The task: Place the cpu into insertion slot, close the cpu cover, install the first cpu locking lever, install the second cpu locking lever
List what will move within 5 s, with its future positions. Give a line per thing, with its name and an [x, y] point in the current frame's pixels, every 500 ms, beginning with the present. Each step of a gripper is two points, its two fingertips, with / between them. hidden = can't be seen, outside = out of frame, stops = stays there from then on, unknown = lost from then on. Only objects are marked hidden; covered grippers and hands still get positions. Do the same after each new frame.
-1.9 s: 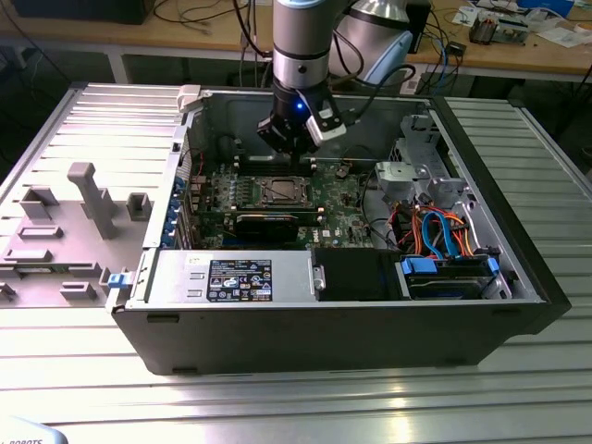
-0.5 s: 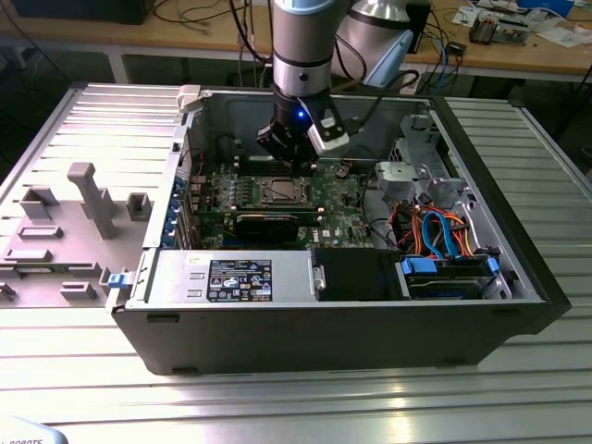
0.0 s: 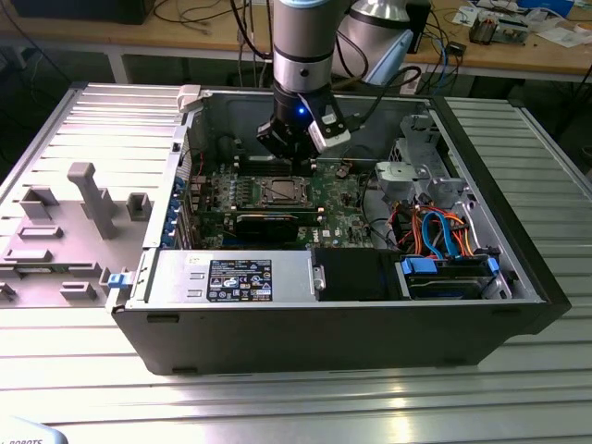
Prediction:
gripper: [294, 182]/[294, 182] [295, 186]/[294, 186] [295, 189]/[294, 189] [295, 192]/[294, 192] [289, 194]/[288, 194] [287, 195]/[287, 195] stops

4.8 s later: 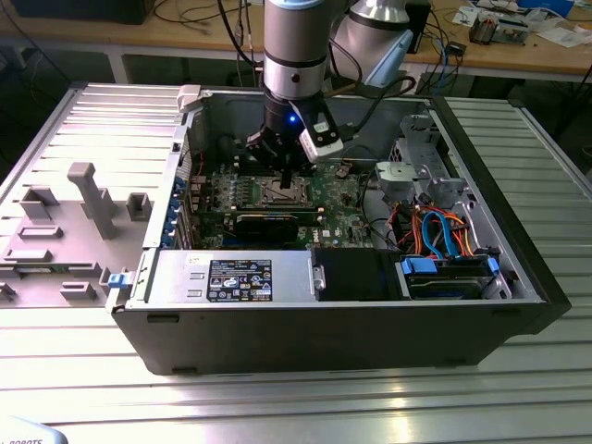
gripper: [284, 196]/[284, 196] [284, 196]/[284, 196] [284, 196]/[284, 196] [284, 196]/[284, 196] [281, 197]/[281, 197] [276, 200]/[275, 200] [271, 201]/[270, 201] [268, 204]/[268, 204] [266, 206]/[266, 206] stops

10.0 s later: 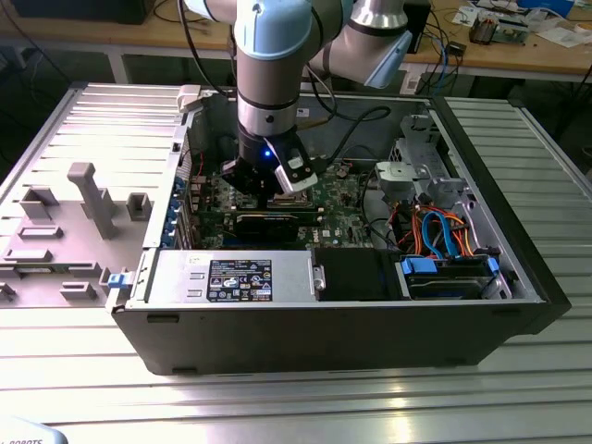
gripper: [260, 217]/[259, 217] [260, 217]/[259, 217] [259, 217]/[259, 217] [259, 216]/[259, 216] [259, 215]/[259, 215] [259, 215]/[259, 215] [259, 214]/[258, 214] [258, 212]/[258, 212] [258, 210]/[258, 210] [258, 209]/[257, 209] [257, 205]/[257, 205]

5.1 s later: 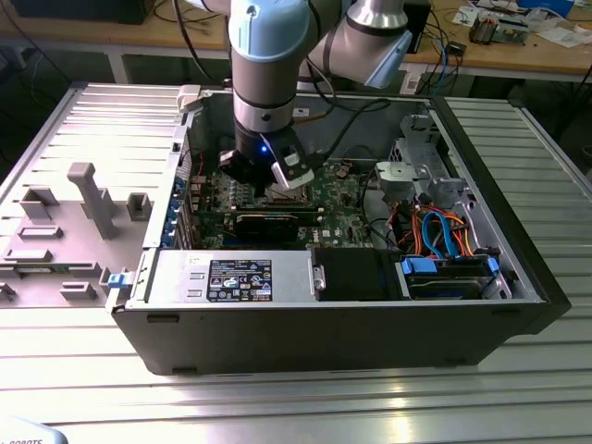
gripper: [257, 203]/[257, 203] [257, 194]/[257, 194] [258, 187]/[258, 187] [267, 188]/[266, 188] [273, 189]/[273, 189] [274, 190]/[273, 190] [275, 194]/[274, 194] [274, 198]/[274, 198] [273, 203]/[273, 203] [268, 206]/[268, 206] [264, 209]/[264, 209]

